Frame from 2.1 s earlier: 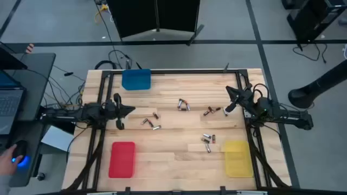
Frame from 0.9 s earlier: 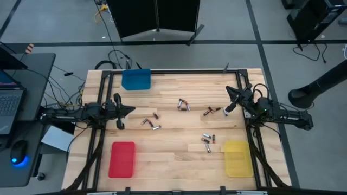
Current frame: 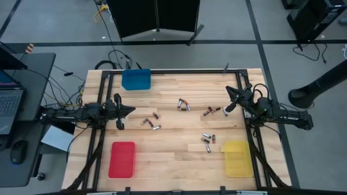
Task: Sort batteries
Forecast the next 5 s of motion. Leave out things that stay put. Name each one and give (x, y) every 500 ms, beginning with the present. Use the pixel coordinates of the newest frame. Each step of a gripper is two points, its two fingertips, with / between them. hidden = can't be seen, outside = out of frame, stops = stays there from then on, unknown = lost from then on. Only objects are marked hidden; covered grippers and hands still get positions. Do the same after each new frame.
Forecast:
robot's right gripper: (225, 87)/(226, 86) (225, 87)/(226, 86) (226, 86)/(227, 85) (225, 89)/(225, 89) (214, 90)/(214, 90) (199, 88)/(200, 87) (188, 93)/(190, 91) (186, 97)/(188, 95) (184, 101)/(187, 97) stops

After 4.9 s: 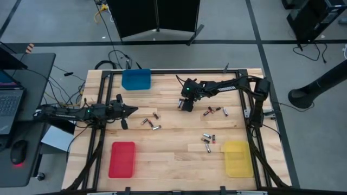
black and copper battery: (183, 101) (183, 99) (181, 96) (177, 92) (171, 95) (164, 98) (161, 97) (161, 95) (161, 96) stops
robot's left gripper: (138, 109)/(138, 109) (138, 109)/(138, 109) (138, 108)/(138, 108) (139, 103)/(139, 103) (145, 100)/(145, 100) (159, 101)/(160, 105) (159, 96)/(161, 103) (158, 94)/(159, 101) (156, 93)/(157, 100) (163, 95)/(164, 103) (163, 96)/(163, 98)
robot's right gripper: (185, 102)/(187, 98) (185, 101)/(186, 98) (185, 96)/(185, 95) (177, 96)/(177, 95) (164, 101)/(164, 99) stops

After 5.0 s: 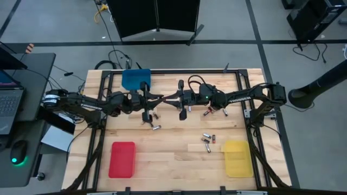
black and copper battery: (162, 99) hidden hidden hidden hidden hidden (139, 79) (139, 81) (141, 82) (142, 83) hidden
robot's left gripper: (163, 96)/(163, 98) (171, 88)/(171, 90) (153, 70)/(153, 72) (141, 71)/(142, 73) (140, 76)/(141, 78) (141, 77)/(141, 79) (141, 77)/(142, 78) (140, 79)/(142, 80) (141, 79)/(142, 81) (152, 68)/(153, 69) (165, 91)/(166, 91)
robot's right gripper: (164, 100)/(164, 98) (166, 91)/(168, 85) (182, 86)/(182, 85) (191, 93)/(191, 93) (192, 94)/(192, 94) (190, 96)/(190, 95) (190, 96)/(190, 95) (189, 95)/(189, 95) (189, 95)/(189, 95) (187, 95)/(187, 95) (186, 106)/(187, 105)

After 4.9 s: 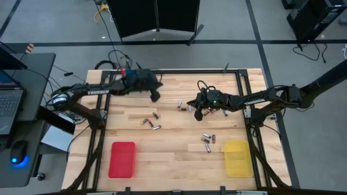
robot's left gripper: (163, 85)/(163, 86) (167, 102)/(167, 102) stops
robot's right gripper: (187, 104)/(187, 103) (187, 110)/(187, 110) (200, 116)/(201, 113) (204, 128)/(207, 124) (204, 136)/(207, 132) (205, 136)/(207, 132) (204, 132)/(205, 130) (205, 132)/(206, 130) (228, 152)/(230, 152) (232, 155)/(234, 155) (232, 155)/(236, 154)

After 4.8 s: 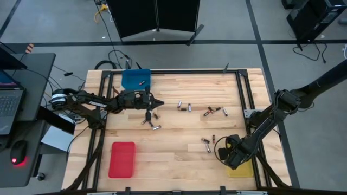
robot's left gripper: (165, 102)/(165, 103) (165, 101)/(165, 102) (161, 104)/(161, 104) (146, 119)/(146, 119) (141, 120)/(142, 122) (144, 119)/(147, 123) (143, 120)/(145, 123) (142, 120)/(143, 121) (139, 128)/(139, 130) (123, 150)/(123, 151) (124, 155)/(124, 157)
robot's right gripper: (233, 155)/(235, 155) (237, 153)/(242, 152) (225, 136)/(226, 135) (191, 120)/(191, 120) (185, 116)/(185, 115) (184, 115)/(184, 115) (183, 115)/(183, 115) (183, 114)/(183, 114) (181, 114)/(181, 114) stops

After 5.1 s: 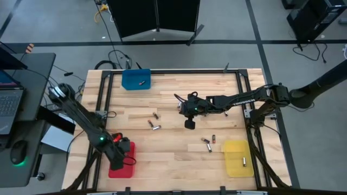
robot's left gripper: (124, 155)/(124, 157) (125, 156)/(125, 158) (122, 154)/(122, 159) (128, 145)/(128, 146) (143, 135)/(143, 135) (155, 125)/(155, 125) (157, 115)/(157, 116) (160, 114)/(160, 114) (164, 115)/(164, 115) stops
robot's right gripper: (180, 113)/(180, 113) (180, 113)/(180, 113) (180, 114)/(180, 113) (180, 116)/(180, 116) (183, 116)/(183, 116) (187, 121)/(187, 120) (199, 126)/(199, 125) (222, 120)/(222, 120) (224, 112)/(224, 111) stops

